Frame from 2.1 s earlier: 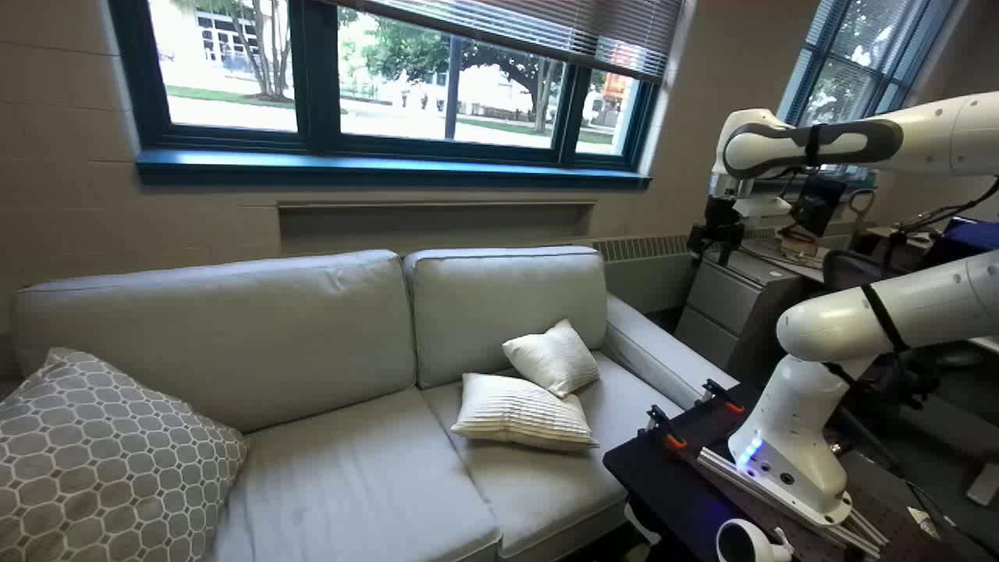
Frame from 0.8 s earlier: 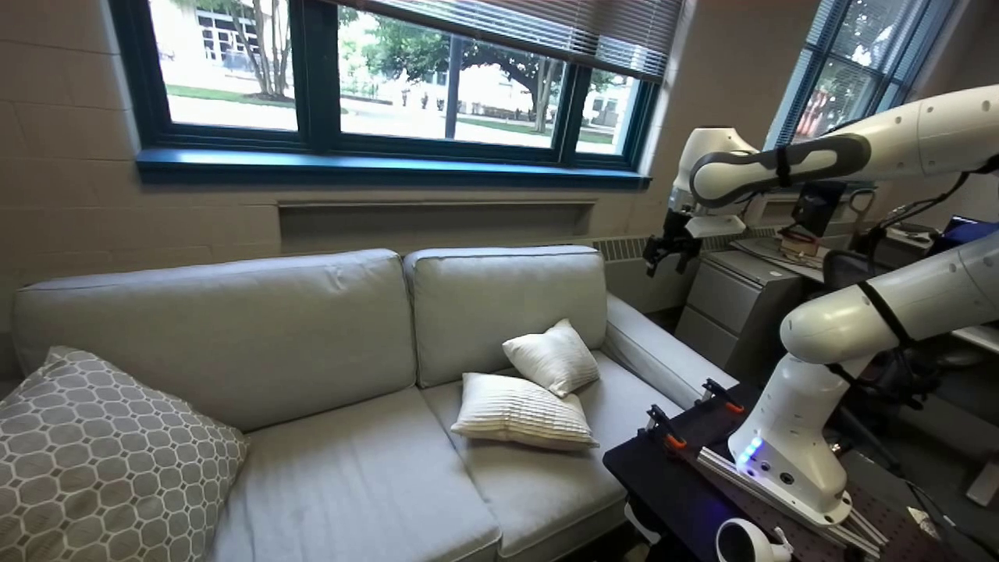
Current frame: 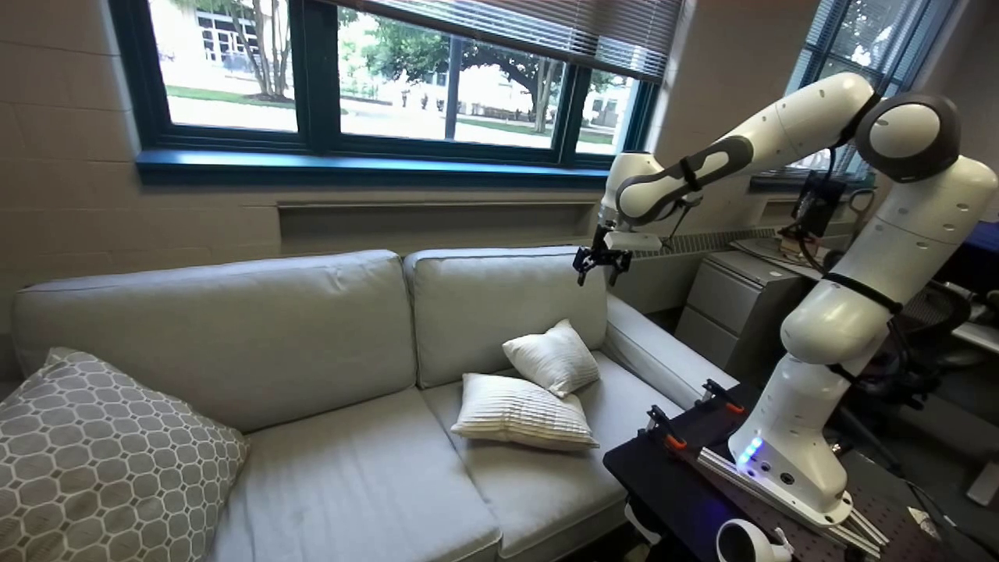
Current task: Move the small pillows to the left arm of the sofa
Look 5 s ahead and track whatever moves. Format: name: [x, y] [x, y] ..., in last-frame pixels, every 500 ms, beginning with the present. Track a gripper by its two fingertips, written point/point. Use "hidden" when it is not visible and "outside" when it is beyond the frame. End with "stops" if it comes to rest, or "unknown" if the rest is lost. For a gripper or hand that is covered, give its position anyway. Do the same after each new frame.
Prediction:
gripper: [611, 284]/[583, 284] [609, 284]/[581, 283] [584, 283]/[559, 277] [567, 300]/[544, 292] [557, 316]/[534, 307] [555, 315]/[532, 306] [558, 342]/[536, 333] [561, 353]/[541, 342] [553, 354]/[542, 348] [547, 353]/[546, 352] [534, 342]/[533, 341]

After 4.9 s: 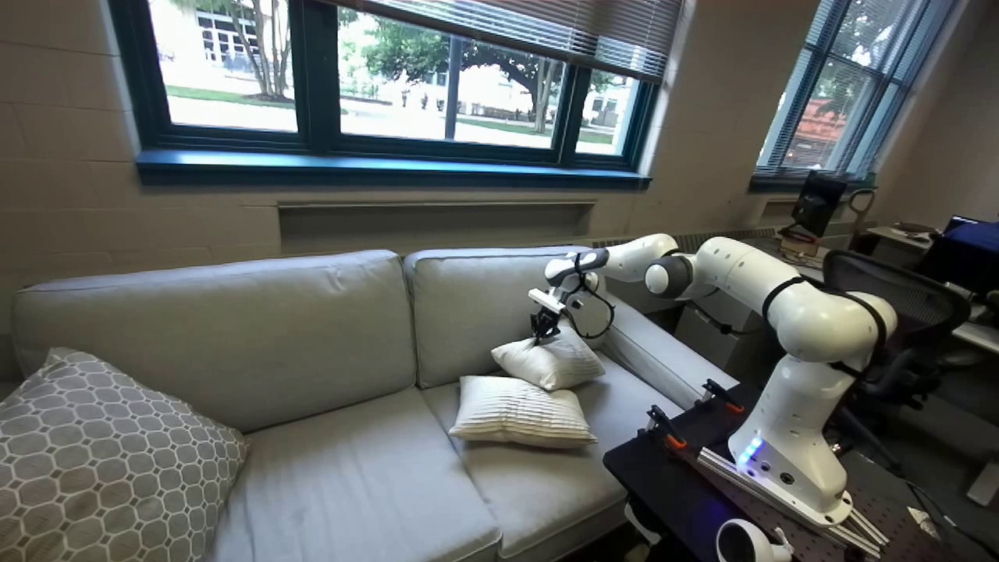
small white pillow: [548, 356] [542, 346] [549, 341] [549, 333] [545, 323] [556, 316] [595, 312] [648, 315] [687, 325] [658, 341] [652, 347]
gripper: [537, 345]/[536, 344] [523, 320]/[523, 319] [539, 308]/[538, 307] [530, 330]/[529, 329] [539, 323]/[538, 322] [549, 280]/[549, 278] [591, 279]/[591, 277] [649, 280]/[649, 278] [692, 290]/[692, 289] [663, 311]/[664, 310] [652, 317]/[652, 316]

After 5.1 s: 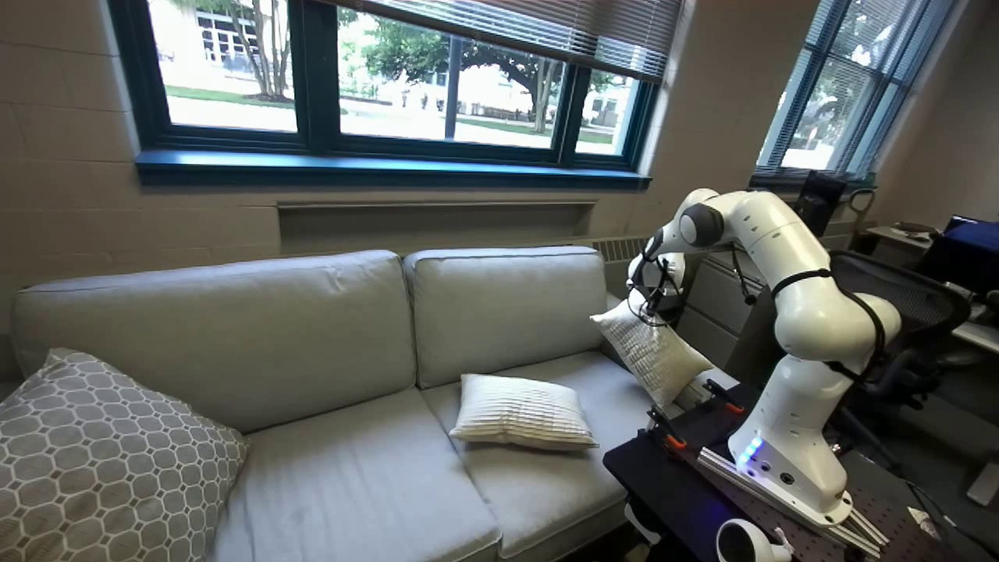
small white pillow: [651, 348] [645, 340] [644, 343] [646, 352] [648, 353] [662, 354] [670, 357] [674, 361] [676, 377] stops
gripper: [652, 315]/[652, 314] [645, 301]/[645, 300] [643, 312]/[643, 311] [644, 324]/[645, 323] [640, 328]/[640, 327] [672, 329]/[672, 328] [660, 330]/[660, 329] [667, 326]/[667, 325] [680, 342]/[681, 338] [651, 349]/[656, 338] [600, 350]/[604, 338]

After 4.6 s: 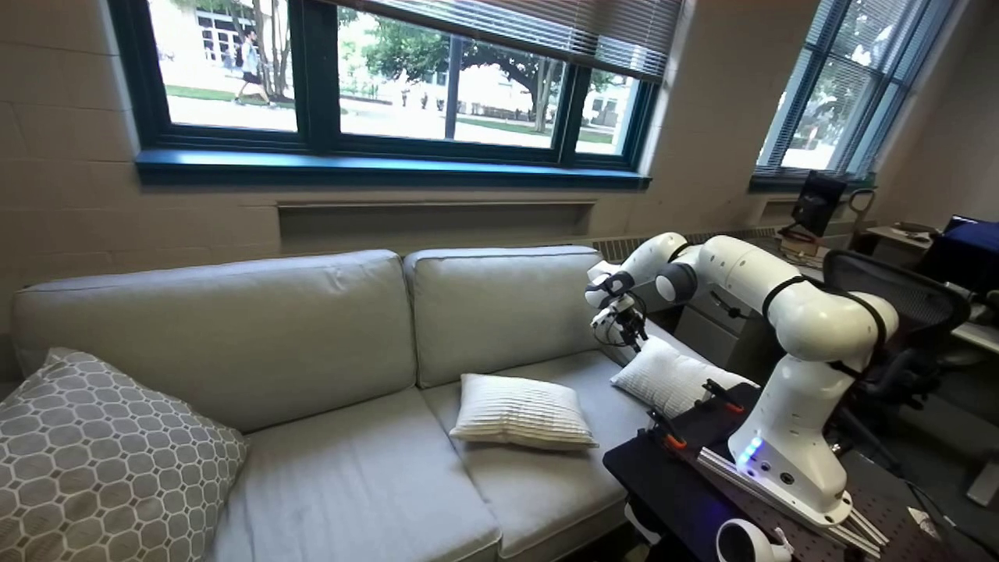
gripper: [640, 349]/[646, 338] [593, 351]/[596, 338] [555, 362]/[552, 347] [517, 368]/[508, 351] [508, 370]/[496, 353] [510, 373]/[498, 356] [497, 379]/[486, 364] [492, 392]/[490, 375] [494, 401]/[499, 387] [505, 398]/[511, 383] [513, 395]/[517, 380]

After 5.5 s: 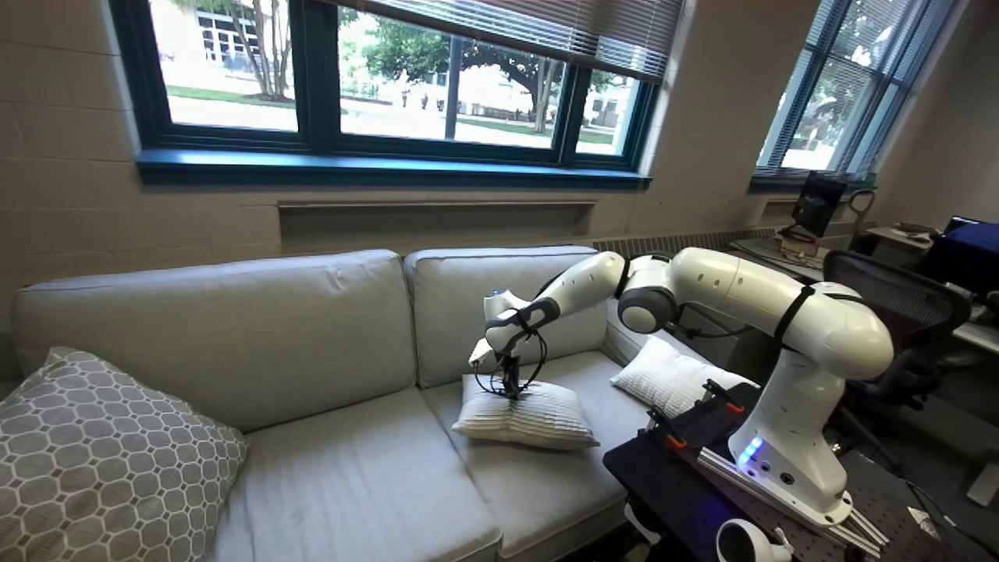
small white ribbed pillow: [523, 412] [523, 409] [525, 391] [526, 372] [537, 355] [558, 346] [564, 352] [572, 358] [584, 358] [595, 359] [572, 364]
gripper: [515, 396]/[517, 390] [515, 390]/[516, 389] [506, 346]/[507, 345] [514, 330]/[514, 329] [541, 331]/[542, 330] [566, 320]/[567, 319] [574, 329]/[574, 328] [590, 336]/[590, 336] [618, 334]/[618, 334] [612, 332]/[612, 331] [582, 332]/[582, 330]

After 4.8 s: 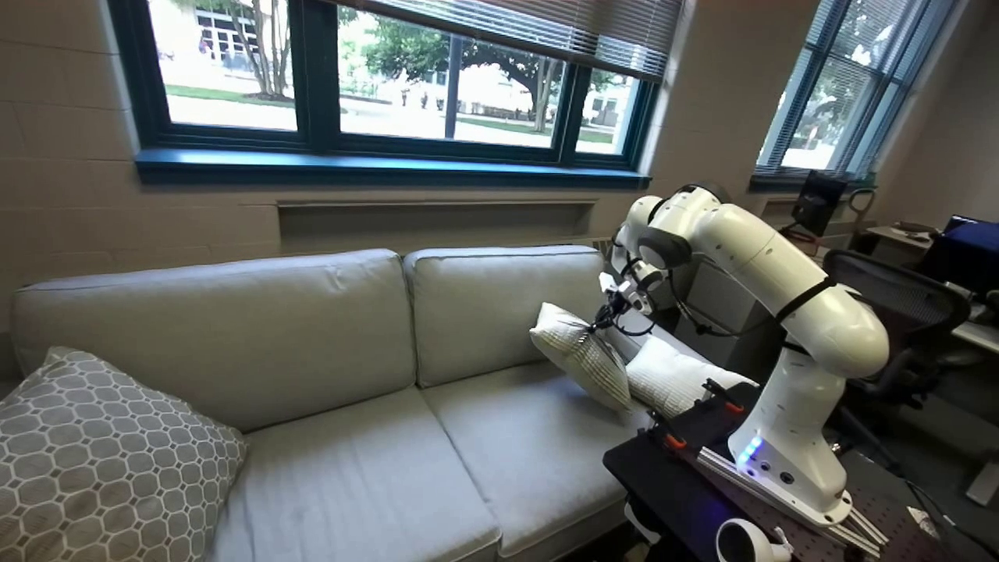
small white ribbed pillow: [582, 356] [557, 375] stops
gripper: [591, 332]/[591, 331] [574, 332]/[574, 326] [575, 337]/[573, 329] [544, 349]/[545, 333] [523, 346]/[532, 329] [529, 368]/[540, 351] [520, 372]/[529, 353] [520, 371]/[528, 351] [521, 374]/[529, 354] [530, 373]/[538, 352] [551, 372]/[560, 352]

